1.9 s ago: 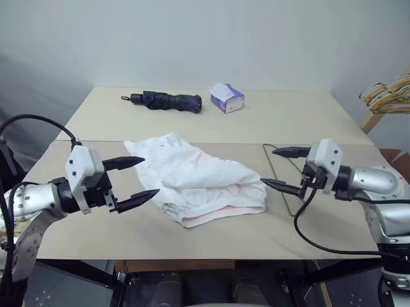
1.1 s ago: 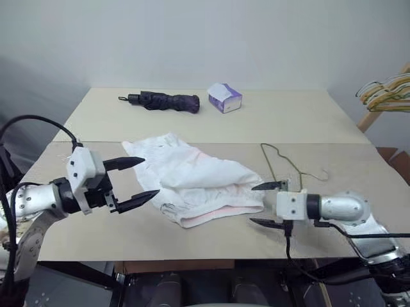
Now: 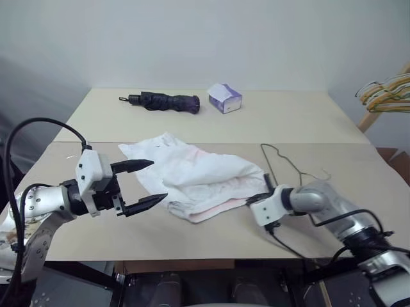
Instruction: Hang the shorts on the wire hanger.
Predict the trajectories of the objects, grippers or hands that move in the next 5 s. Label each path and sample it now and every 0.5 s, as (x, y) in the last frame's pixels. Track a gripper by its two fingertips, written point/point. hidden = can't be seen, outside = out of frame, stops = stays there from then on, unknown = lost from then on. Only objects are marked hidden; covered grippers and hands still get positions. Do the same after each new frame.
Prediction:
white shorts: (195, 178) (206, 175) (210, 174) (210, 174) (214, 173) (216, 173) (212, 157) (207, 137) (197, 87) (195, 97) (192, 161)
green wire hanger: (291, 177) (286, 176) (284, 175) (284, 175) (284, 175) (284, 175) (284, 175) (284, 175) (284, 175) (282, 175) (271, 175)
left gripper: (154, 162)/(168, 194) (160, 163)/(173, 194) (162, 164)/(175, 195) (156, 170)/(169, 200) (134, 173)/(142, 201) (149, 179)/(150, 189) (153, 148)/(154, 153) (152, 109)/(153, 112) (134, 38)/(135, 40) (134, 61)/(135, 63) (143, 196)/(144, 200)
right gripper: (249, 198)/(246, 201) (268, 182)/(270, 196) (244, 183)/(243, 205) (229, 196)/(228, 204) (243, 196)/(243, 200) (247, 194)/(247, 197) (245, 155)/(245, 159) (244, 107)/(244, 111) (253, 38)/(251, 42) (255, 79)/(255, 83) (252, 161)/(254, 166)

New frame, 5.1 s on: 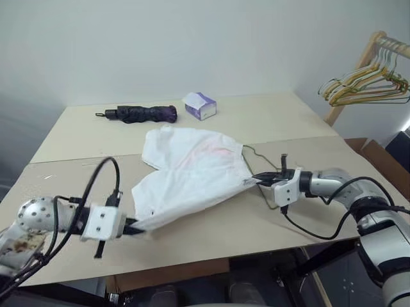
white shorts: (191, 174) (189, 189) (189, 201) (189, 204) (189, 205) (189, 205) (179, 207) (173, 207) (173, 207) (174, 207) (177, 207)
green wire hanger: (268, 175) (268, 175) (267, 175) (269, 175) (270, 175) (293, 162) (238, 130) (216, 141) (215, 137) (217, 143) (219, 160)
left gripper: (145, 226)/(145, 230) (142, 246)/(138, 261) (141, 253)/(130, 281) (162, 186)/(164, 217) (176, 162)/(183, 194) (178, 161)/(184, 193) (176, 133)/(187, 156) (182, 156)/(189, 176) (183, 167)/(184, 171) (180, 168)/(181, 171) (176, 171)/(177, 175)
right gripper: (252, 177)/(254, 182) (253, 189)/(256, 204) (256, 195)/(260, 223) (283, 191)/(272, 209) (282, 188)/(275, 194) (295, 184)/(293, 187) (272, 134)/(271, 138) (251, 133)/(250, 137) (253, 130)/(250, 139) (252, 139)/(250, 158) (250, 162)/(250, 183)

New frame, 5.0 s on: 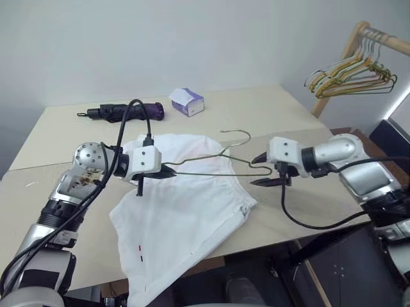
white shorts: (177, 207) (184, 206) (186, 205) (186, 205) (186, 205) (186, 205) (186, 205) (195, 203) (196, 202) (197, 202) (203, 192)
green wire hanger: (219, 160) (219, 161) (240, 159) (288, 174) (287, 175) (282, 175) (272, 174) (267, 168) (265, 165) (261, 159) (254, 141)
left gripper: (176, 171)/(177, 175) (177, 166)/(178, 173) (180, 141)/(183, 168) (176, 139)/(183, 169) (175, 147)/(182, 178) (174, 150)/(181, 181) (173, 150)/(180, 182) (170, 152)/(179, 183) (170, 152)/(178, 183) (169, 152)/(178, 183) (168, 130)/(178, 161)
right gripper: (250, 162)/(250, 183) (250, 174)/(249, 178) (267, 184)/(266, 187) (294, 210)/(293, 212) (290, 209)/(289, 211) (284, 209)/(284, 211) (280, 210)/(279, 212) (278, 201)/(277, 204) (277, 197)/(276, 200) (275, 191)/(275, 193) (279, 168)/(277, 170)

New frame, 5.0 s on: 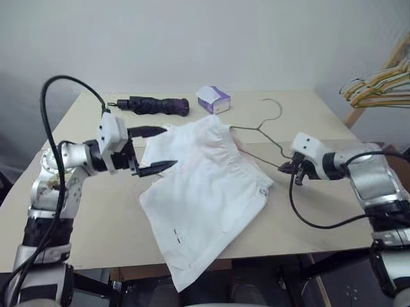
white shorts: (203, 192) (195, 200) (190, 203) (188, 204) (188, 205) (187, 207) (186, 207) (199, 207) (200, 207) (201, 207) (208, 195)
green wire hanger: (254, 141) (229, 154) (220, 157) (218, 153) (218, 143) (218, 142) (218, 143) (209, 161) (209, 157) (205, 167) (208, 161)
left gripper: (168, 130)/(178, 161) (180, 134)/(181, 165) (181, 149)/(180, 164) (180, 157)/(180, 163) (178, 157)/(178, 163) (179, 158)/(179, 164) (180, 159)/(180, 166) (172, 167)/(171, 173) (173, 166)/(172, 173) (167, 171)/(165, 177) (172, 168)/(171, 173)
right gripper: (279, 168)/(277, 170) (263, 171)/(262, 174) (258, 171)/(257, 175) (263, 169)/(259, 175) (294, 166)/(279, 185) (251, 182)/(235, 191) (243, 182)/(242, 185) (262, 174)/(261, 177) (263, 175)/(263, 177) (265, 175)/(264, 178) (244, 180)/(243, 182)

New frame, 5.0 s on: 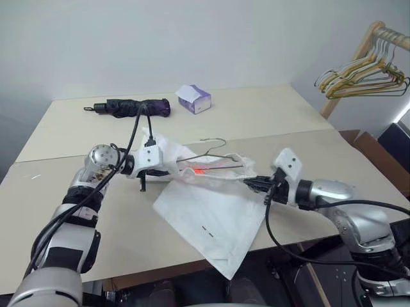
white shorts: (208, 195) (215, 188) (223, 193) (226, 196) (228, 195) (245, 192) (296, 178) (350, 174) (362, 182) (365, 184) (368, 179)
green wire hanger: (208, 161) (208, 150) (217, 153) (222, 152) (229, 147) (274, 143) (354, 129) (404, 113) hidden hidden hidden
left gripper: (172, 168)/(171, 173) (174, 161)/(173, 167) (180, 163)/(180, 169) (185, 161)/(184, 169) (183, 145)/(184, 160) (177, 91)/(186, 122) (210, 75)/(224, 102) (215, 67)/(232, 91) (213, 72)/(230, 97) (214, 73)/(230, 100) (212, 75)/(229, 102)
right gripper: (244, 180)/(243, 182) (264, 167)/(254, 187) (265, 152)/(259, 176) (259, 160)/(257, 172) (262, 172)/(260, 176) (287, 185)/(286, 188) (336, 174)/(335, 177) (390, 155)/(389, 159) (407, 158)/(406, 161) outside outside

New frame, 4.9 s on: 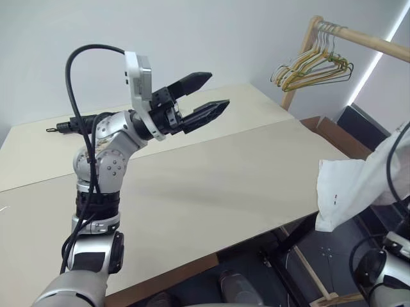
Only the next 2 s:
white shorts: (368, 179) (368, 181) (367, 180) (366, 182) (365, 191)
left gripper: (213, 74)/(230, 101) (210, 78)/(227, 108) (210, 80)/(226, 111) (187, 116)/(202, 145) (167, 146)/(183, 172)
right gripper: outside (404, 152)/(402, 156) (406, 145)/(405, 156) (342, 125)/(329, 142) (281, 118)/(263, 140)

